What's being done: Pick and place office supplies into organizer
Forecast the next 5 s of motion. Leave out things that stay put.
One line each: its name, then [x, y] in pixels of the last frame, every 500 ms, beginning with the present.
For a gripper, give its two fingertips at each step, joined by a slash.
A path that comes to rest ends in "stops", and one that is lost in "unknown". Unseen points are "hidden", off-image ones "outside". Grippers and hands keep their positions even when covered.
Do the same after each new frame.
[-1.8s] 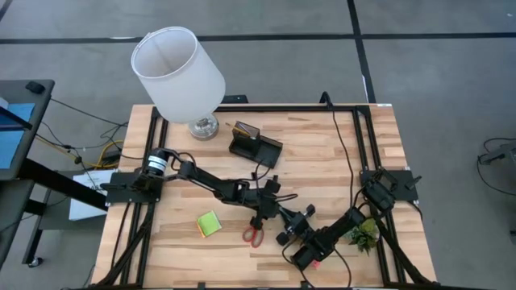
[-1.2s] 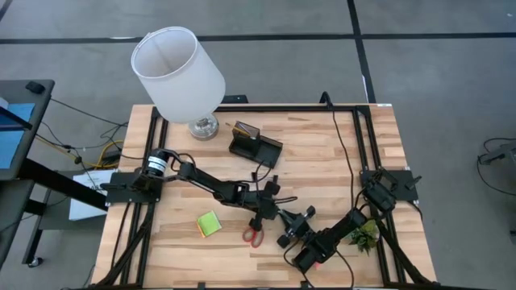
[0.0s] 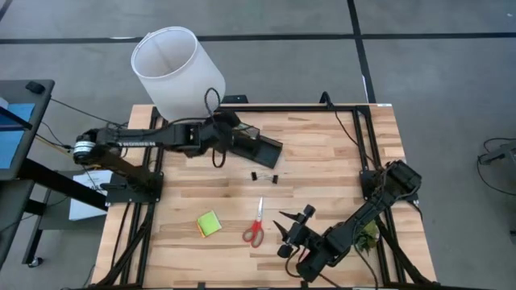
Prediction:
robot's left gripper: [225, 116]/[225, 116] [227, 114]/[226, 114] [243, 115]/[239, 118] [244, 112]/[240, 115] [237, 99]/[237, 104] [226, 161]/[226, 168] [233, 197]/[235, 203] [244, 219]/[245, 225] [247, 221]/[249, 227] [248, 226]/[249, 232] [246, 226]/[248, 232]
robot's right gripper: [274, 220]/[279, 212] [272, 219]/[276, 212] [273, 217]/[277, 211] [273, 218]/[277, 211] [275, 217]/[279, 211] [277, 213]/[281, 207] [275, 208]/[279, 202] [277, 206]/[280, 200] stops

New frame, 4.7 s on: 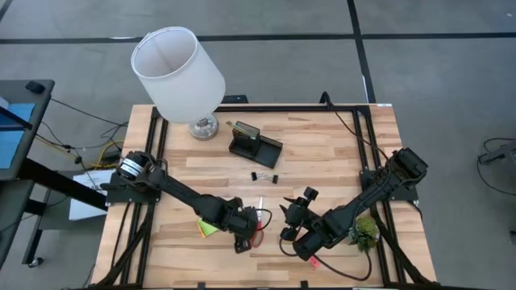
red-handled scissors: [256, 226] [248, 226] [241, 226] [239, 194] [238, 152] [232, 136] [227, 122] [230, 121] [234, 122] [238, 126] [241, 127]
robot's left gripper: [248, 226]/[249, 232] [246, 227]/[247, 232] [238, 226]/[238, 227] [225, 192]/[224, 192] [232, 145]/[232, 145] [228, 113]/[228, 113] [219, 111]/[219, 111] [229, 112]/[229, 112] [233, 112]/[233, 112] [238, 116]/[238, 116] [244, 121]/[240, 121]

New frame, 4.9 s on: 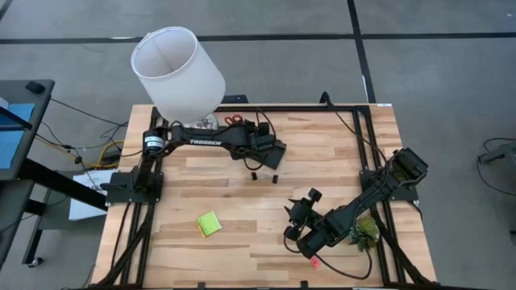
robot's left gripper: [244, 119]/[240, 120] [241, 122]/[239, 122] [258, 112]/[254, 114] [232, 82]/[232, 86] [210, 132]/[212, 136] [226, 184]/[228, 188] [201, 207]/[202, 211] [195, 229]/[194, 233] [204, 227]/[202, 230] stops
robot's right gripper: [285, 206]/[288, 200] [282, 208]/[285, 202] [283, 209]/[286, 202] [292, 214]/[295, 207] [295, 220]/[299, 213] [278, 225]/[281, 218] [274, 222]/[277, 215] [274, 219]/[277, 212] [273, 219]/[276, 213] [272, 215]/[275, 209] [272, 214]/[275, 208]

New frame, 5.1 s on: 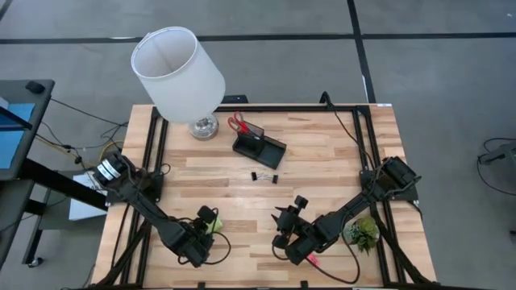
green sticky note pad: [211, 224] [235, 193] [251, 176] [266, 159] hidden hidden [267, 158] stops
robot's left gripper: [203, 226]/[202, 227] [229, 199]/[229, 199] [267, 157]/[267, 157] [266, 153]/[266, 153] [267, 153]/[265, 156] [261, 151]/[258, 156] [250, 152]/[248, 158] [242, 173]/[239, 179] [233, 168]/[231, 175] [233, 176]/[233, 183] [233, 178]/[232, 184]
robot's right gripper: [272, 214]/[275, 208] [269, 208]/[273, 202] [274, 228]/[277, 222] [276, 228]/[278, 222] [276, 228]/[279, 221] [277, 230]/[280, 224] [292, 248]/[295, 240] [308, 275]/[309, 267] [303, 264]/[305, 257] [304, 261]/[307, 255] [307, 260]/[310, 254]

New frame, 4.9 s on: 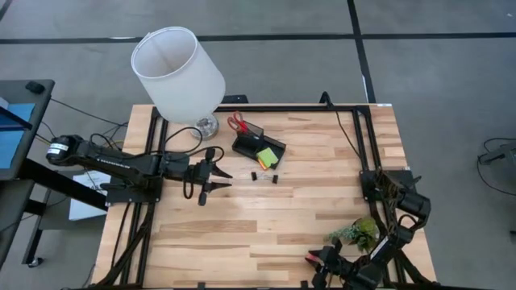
pink eraser: [313, 259] [315, 258] [316, 245] [317, 243] [316, 242] [314, 231] hidden hidden hidden hidden hidden
robot's right gripper: [306, 259]/[309, 253] [312, 256]/[315, 251] [311, 231]/[314, 227] [314, 256]/[317, 250] [315, 246]/[318, 242] [312, 225]/[315, 222] [323, 234]/[327, 229] [310, 224]/[313, 220] [307, 225]/[309, 220] [310, 235]/[311, 227] [314, 230]/[311, 218]

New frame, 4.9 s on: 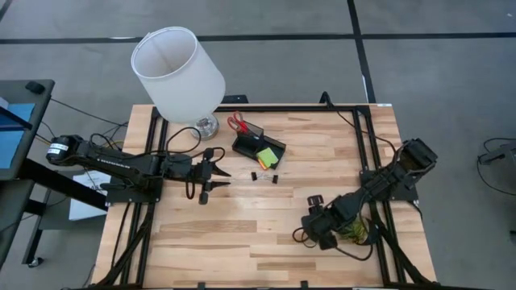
pink eraser: hidden hidden hidden hidden [256, 145] [245, 139] [243, 143] stops
robot's right gripper: [313, 231]/[310, 220] [314, 227]/[311, 217] [313, 225]/[312, 222] [292, 204]/[292, 201] [257, 151]/[258, 148] [246, 143]/[247, 141] [245, 142]/[247, 137] [245, 152]/[248, 143] [257, 184]/[256, 175] [255, 182]/[253, 169] [250, 184]/[247, 171]

